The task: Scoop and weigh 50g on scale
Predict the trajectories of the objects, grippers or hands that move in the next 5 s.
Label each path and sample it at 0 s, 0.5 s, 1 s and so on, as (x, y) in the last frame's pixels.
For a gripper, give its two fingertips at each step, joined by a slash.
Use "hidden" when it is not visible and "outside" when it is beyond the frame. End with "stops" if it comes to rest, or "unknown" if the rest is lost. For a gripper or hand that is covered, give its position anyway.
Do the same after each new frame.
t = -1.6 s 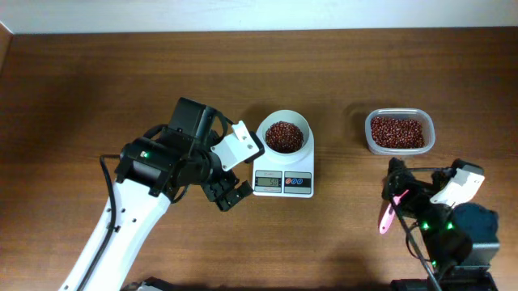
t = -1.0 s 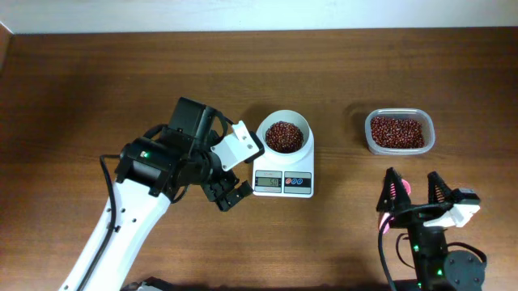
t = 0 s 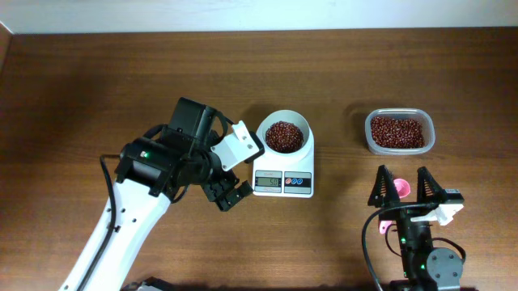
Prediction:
robot's left gripper: (229, 155)/(252, 192) (229, 155)/(252, 192) (229, 155)/(252, 192) (229, 155)/(252, 192) (229, 155)/(252, 192) (229, 155)/(252, 192) (229, 155)/(252, 192) (229, 155)/(252, 192) (229, 155)/(252, 192) (231, 148)/(254, 186) (242, 104)/(267, 144)
robot's right gripper: (383, 166)/(420, 168) (375, 173)/(412, 176) (373, 174)/(413, 175) (376, 174)/(418, 175) (383, 174)/(427, 175) stops

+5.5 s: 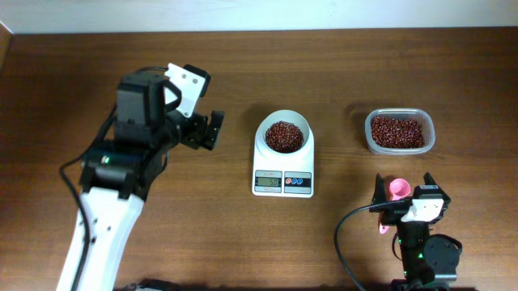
robot's left gripper: (181, 96)/(224, 114) (138, 116)/(186, 123) (137, 173)/(193, 197) (135, 213)/(193, 239) (124, 238)/(187, 261) (125, 180)/(175, 182) (139, 173)/(182, 172) (138, 180)/(180, 175) (138, 179)/(179, 175) (152, 175)/(196, 179) (152, 175)/(196, 179)

